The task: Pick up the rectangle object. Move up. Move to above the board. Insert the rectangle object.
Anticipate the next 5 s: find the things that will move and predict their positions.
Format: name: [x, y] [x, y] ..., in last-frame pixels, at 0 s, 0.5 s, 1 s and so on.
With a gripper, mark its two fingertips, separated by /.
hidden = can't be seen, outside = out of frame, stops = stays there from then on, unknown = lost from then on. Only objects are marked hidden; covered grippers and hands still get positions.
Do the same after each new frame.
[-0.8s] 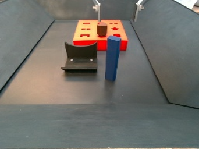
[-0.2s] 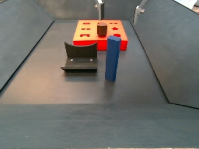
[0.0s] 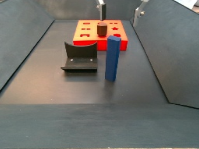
blue rectangular block: [113, 58] [113, 58] [113, 58] [115, 59] [118, 59] [120, 58] [121, 51] [118, 36] [108, 16] [106, 4] [108, 0]
gripper: [105, 20]/[132, 25] [107, 33]/[134, 40] [105, 45]/[131, 53] [105, 50]/[131, 59] [114, 52]/[125, 56] [116, 52]/[128, 56] [116, 44]/[128, 48] [112, 29]/[126, 33] [101, 3]/[116, 7] outside outside

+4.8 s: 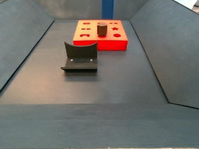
blue rectangular block: [108, 0] hidden hidden hidden hidden hidden hidden hidden [82, 4] [84, 8] [85, 10]
gripper: outside outside outside outside outside outside outside outside outside outside/[88, 0] [83, 2]/[90, 2]

